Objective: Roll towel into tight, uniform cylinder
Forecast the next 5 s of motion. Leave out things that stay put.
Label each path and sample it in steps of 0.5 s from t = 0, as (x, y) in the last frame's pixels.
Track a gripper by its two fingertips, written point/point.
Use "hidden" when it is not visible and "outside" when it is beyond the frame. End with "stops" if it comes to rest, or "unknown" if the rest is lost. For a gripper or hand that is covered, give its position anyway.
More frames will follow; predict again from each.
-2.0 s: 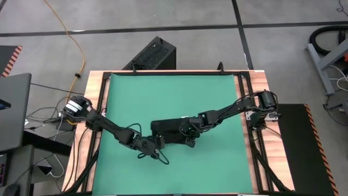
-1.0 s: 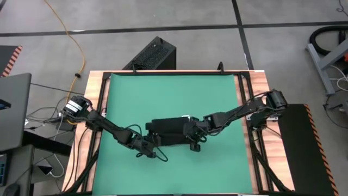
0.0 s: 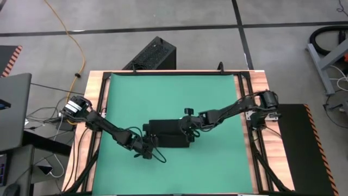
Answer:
robot's right gripper: (180, 129)/(180, 124) (181, 125)/(181, 120) (180, 124)/(180, 119) (178, 139)/(178, 134) (180, 140)/(179, 135) (180, 140)/(179, 135) (178, 140)/(177, 135) (180, 149)/(177, 141) (181, 146)/(178, 137) (187, 138)/(184, 129) (185, 137)/(184, 130)

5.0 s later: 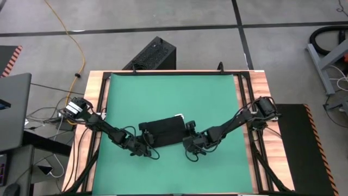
black towel: (166, 131) (167, 133) (169, 136) stops
robot's left gripper: (156, 137)/(156, 137) (159, 142)/(159, 142) (159, 145)/(159, 145) (158, 150)/(158, 150) (158, 150)/(158, 150) (159, 153)/(159, 153) (163, 155)/(163, 155) (165, 158)/(165, 158) (162, 153)/(162, 153) (159, 150)/(159, 150) (160, 146)/(160, 146)
robot's right gripper: (185, 137)/(184, 130) (186, 135)/(186, 134) (188, 137)/(187, 136) (186, 138)/(186, 138) stops

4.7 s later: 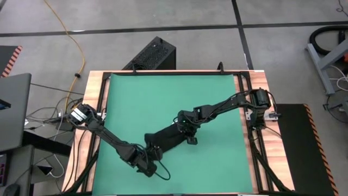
robot's left gripper: (162, 148)/(162, 148) (157, 144)/(157, 144) (156, 144)/(156, 144) (156, 145)/(156, 145) (156, 144)/(156, 144) (155, 143)/(155, 143) (154, 140)/(154, 140) (155, 141)/(155, 141) (156, 141)/(156, 141) (153, 135)/(153, 135) (151, 136)/(151, 136)
robot's right gripper: (184, 137)/(184, 136) (184, 137)/(184, 136) (184, 137)/(183, 132) (186, 129)/(185, 123) (182, 133)/(181, 130) (181, 132)/(181, 131) (180, 134)/(179, 133) (178, 134)/(178, 133) (181, 136)/(181, 135) (178, 129)/(178, 128) (188, 123)/(188, 122)

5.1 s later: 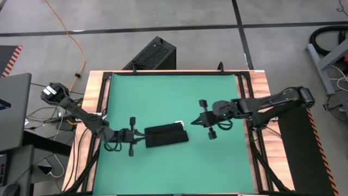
robot's left gripper: (150, 136)/(150, 136) (142, 134)/(142, 134) (130, 125)/(130, 125) (143, 134)/(143, 134) (147, 137)/(147, 137) (149, 141)/(149, 141) (155, 145)/(155, 145) (158, 140)/(158, 140) (159, 139)/(159, 139) (155, 137)/(155, 137) (156, 138)/(156, 138)
robot's right gripper: (191, 124)/(191, 123) (215, 113)/(215, 112) (215, 122)/(215, 121) (206, 124)/(206, 123) (192, 129)/(192, 128) (184, 137)/(184, 136) (178, 136)/(177, 136) stops

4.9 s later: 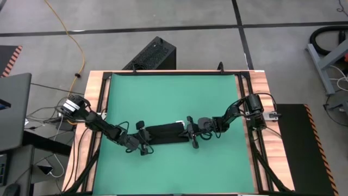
black towel: (167, 134) (167, 134) (167, 134) (168, 133) (168, 134) (168, 134) (169, 135) (169, 135) (169, 135) (169, 136) (173, 138)
robot's left gripper: (155, 137)/(155, 137) (159, 136)/(159, 136) (159, 137)/(159, 137) (158, 137)/(158, 137) (157, 140)/(157, 140) (156, 140)/(156, 140) (156, 140)/(156, 140) (156, 140)/(156, 140) (156, 141)/(156, 141) (158, 145)/(158, 145) (161, 152)/(161, 152)
robot's right gripper: (179, 137)/(179, 136) (179, 137)/(179, 136) (179, 136)/(179, 135) (179, 136)/(179, 135) (180, 134)/(180, 133) (178, 129)/(178, 128) (185, 146)/(182, 135) (184, 144)/(182, 134) (184, 139)/(184, 131) (184, 138)/(184, 137) (190, 138)/(190, 137)

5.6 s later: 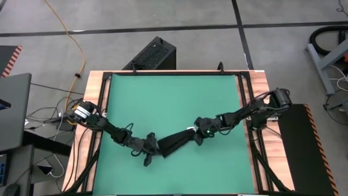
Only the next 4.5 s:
black towel: (177, 141) (177, 137) (178, 139) (178, 139) (178, 139) (178, 140) (179, 139) (180, 138) (180, 135) (180, 135)
robot's left gripper: (161, 156)/(161, 156) (161, 155)/(161, 155) (163, 140)/(163, 140) (165, 141)/(165, 141) (166, 142)/(166, 142) (164, 147)/(164, 147) (163, 149)/(163, 149) (163, 149)/(163, 149) (161, 134)/(161, 134) (175, 141)/(175, 141)

